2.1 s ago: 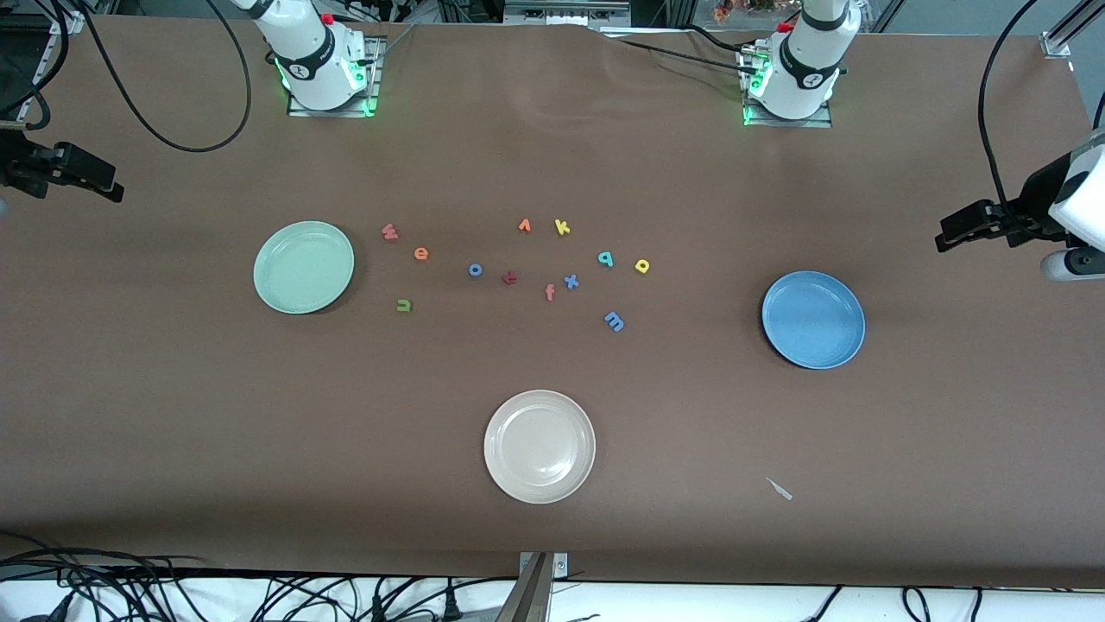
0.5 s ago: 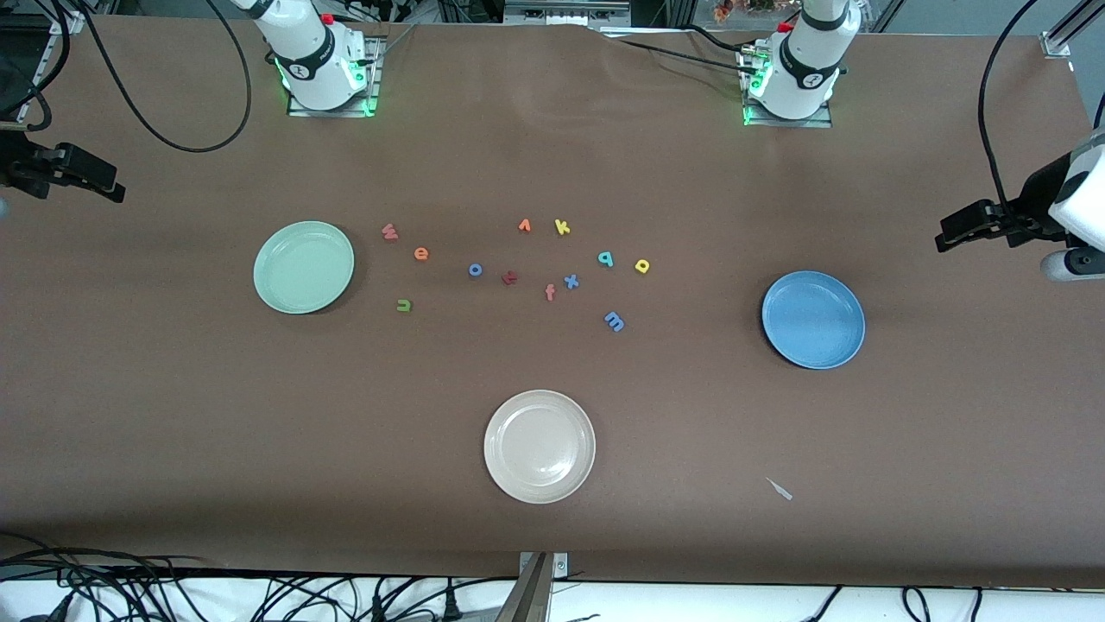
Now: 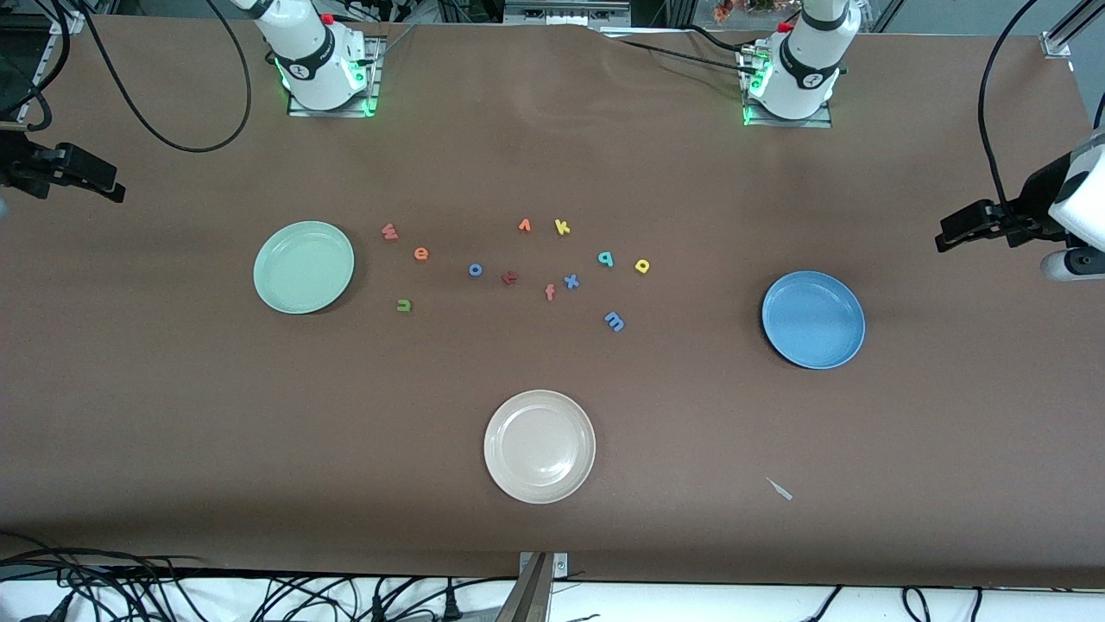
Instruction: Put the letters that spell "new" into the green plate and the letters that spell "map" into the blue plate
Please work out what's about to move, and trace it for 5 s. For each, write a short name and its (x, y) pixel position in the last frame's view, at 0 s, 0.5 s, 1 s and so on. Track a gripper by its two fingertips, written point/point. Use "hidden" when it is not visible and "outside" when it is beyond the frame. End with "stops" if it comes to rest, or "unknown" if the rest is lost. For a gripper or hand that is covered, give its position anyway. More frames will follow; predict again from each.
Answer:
robot's right gripper: (51, 193)/(120, 196) (53, 193)/(122, 196) (56, 193)/(125, 196) (58, 193)/(127, 196) (58, 193)/(128, 195) (59, 192)/(128, 194) (59, 190)/(128, 193) (59, 189)/(129, 192) (59, 189)/(129, 192) (96, 196)/(164, 195) (210, 223)/(268, 214)

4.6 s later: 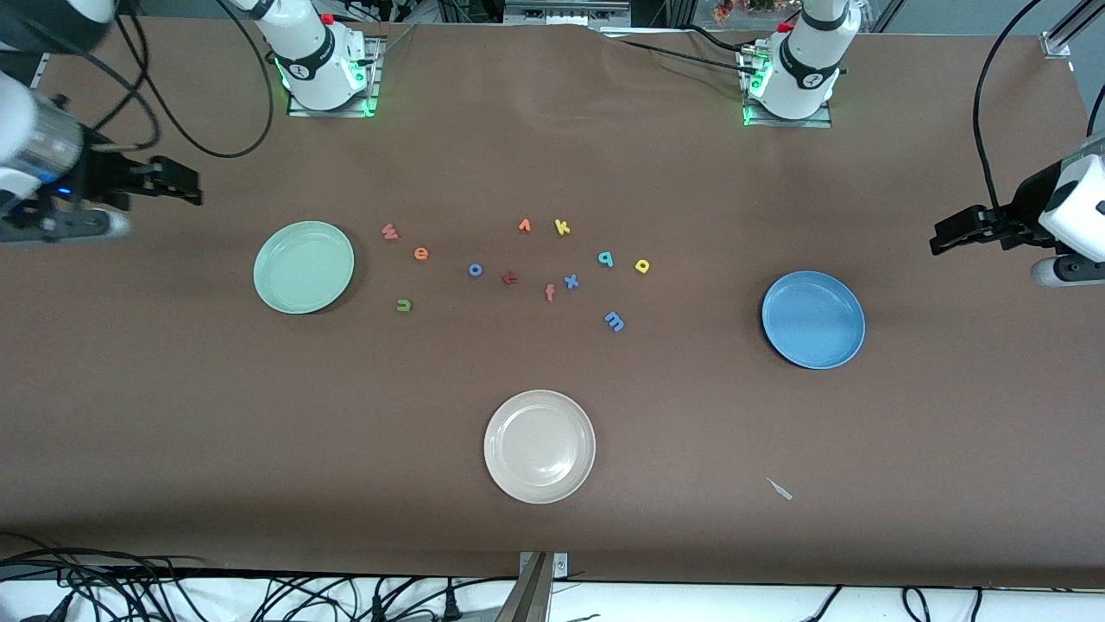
robot's left gripper: (934, 247)/(1000, 243) (917, 254)/(981, 251) (819, 285)/(877, 285) (669, 326)/(715, 308) (613, 343)/(646, 314) (597, 338)/(626, 308) (600, 335)/(619, 316) (604, 332)/(612, 323) (637, 327)/(648, 320) (728, 309)/(742, 309) (796, 312)/(810, 317)
robot's right gripper: (131, 204)/(197, 199) (231, 232)/(287, 221) (298, 249)/(350, 244) (364, 250)/(411, 252) (398, 254)/(434, 259) (400, 253)/(433, 258) (405, 253)/(433, 257) (410, 254)/(431, 257) (414, 256)/(426, 258) (342, 260)/(355, 260) (301, 262)/(315, 261)

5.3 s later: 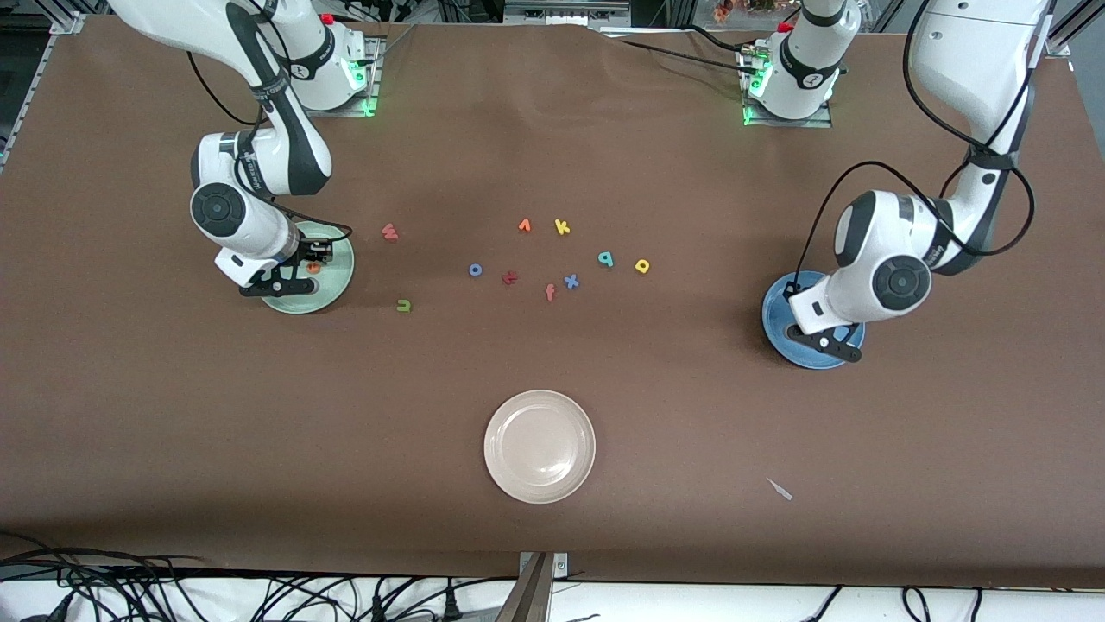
green letter n: (404, 306) (404, 306) (404, 306) hidden hidden hidden hidden hidden hidden hidden (306, 242)
robot's left gripper: (800, 306)/(812, 311) (778, 296)/(814, 305) (684, 298)/(728, 290) (632, 289)/(666, 266) (625, 278)/(653, 251) (632, 280)/(653, 258) (632, 280)/(651, 259) (633, 279)/(645, 264) (635, 276)/(643, 267) (671, 282)/(682, 275) (752, 296)/(767, 295)
robot's right gripper: (298, 263)/(322, 261) (315, 281)/(361, 281) (361, 303)/(398, 308) (388, 311)/(417, 317) (394, 310)/(420, 315) (399, 310)/(411, 311) (335, 296)/(348, 295) (304, 257)/(316, 255) (289, 249)/(321, 242) (337, 241)/(382, 232) (354, 244)/(392, 232)

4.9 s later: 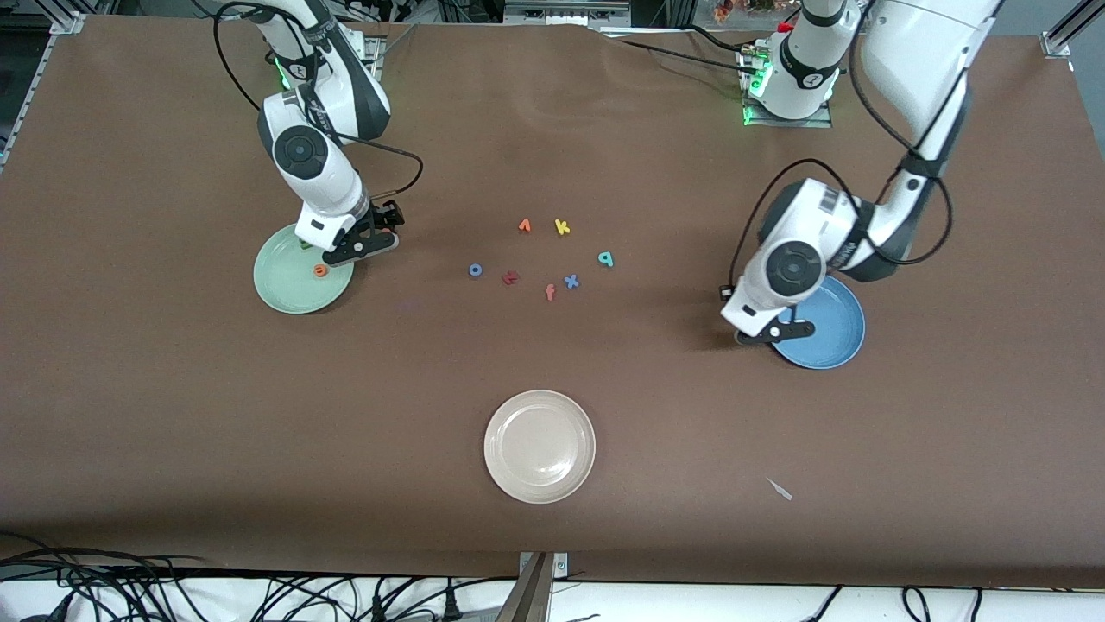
robot's left gripper: (744, 295)/(758, 293) (800, 301)/(822, 307) (737, 298)/(784, 302) (658, 276)/(701, 271) (598, 250)/(640, 243) (587, 263)/(627, 257) (591, 265)/(618, 261) (602, 264)/(614, 262) (630, 275)/(642, 273) (753, 291)/(767, 292) (804, 294)/(822, 299)
robot's right gripper: (351, 244)/(391, 232) (360, 243)/(396, 231) (368, 240)/(403, 228) (380, 234)/(410, 223) (389, 232)/(402, 228) (373, 238)/(385, 234) (308, 245)/(321, 241) (289, 266)/(302, 263) (268, 274)/(307, 263) (233, 258)/(284, 243) (130, 247)/(194, 232)

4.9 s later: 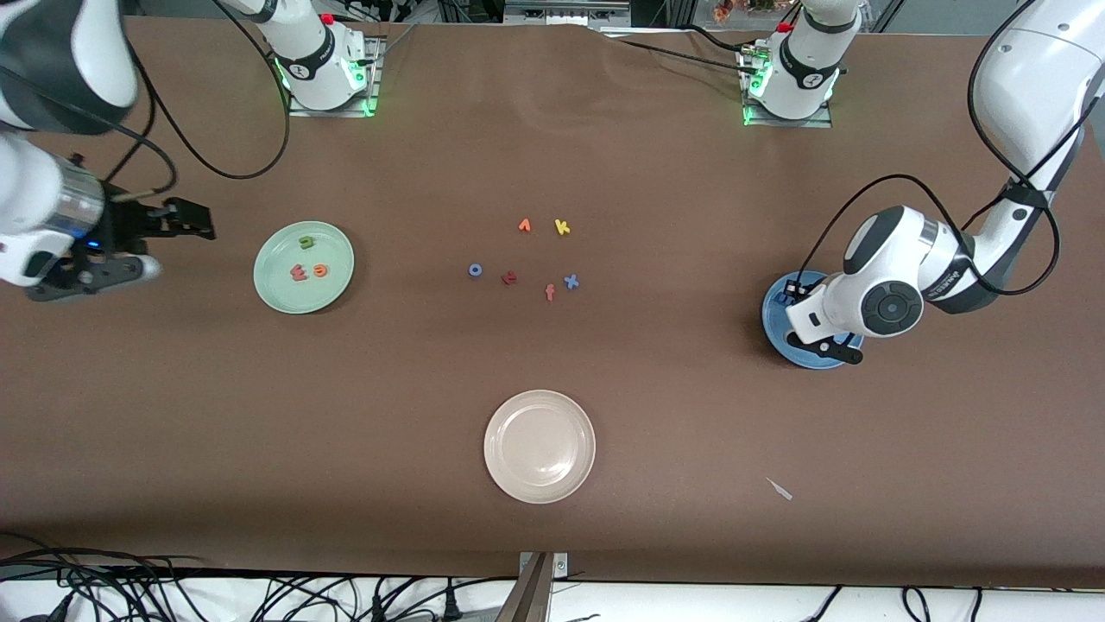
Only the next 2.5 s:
robot's left gripper: (804, 294)/(819, 299) (828, 297)/(877, 306) (852, 304)/(905, 309) (902, 297)/(956, 284) (949, 238)/(1013, 226) (929, 233)/(995, 223)
robot's right gripper: (144, 248)/(206, 233) (71, 221)/(139, 218) (53, 202)/(122, 206) (59, 197)/(127, 206) (66, 195)/(134, 203) (67, 195)/(136, 203)

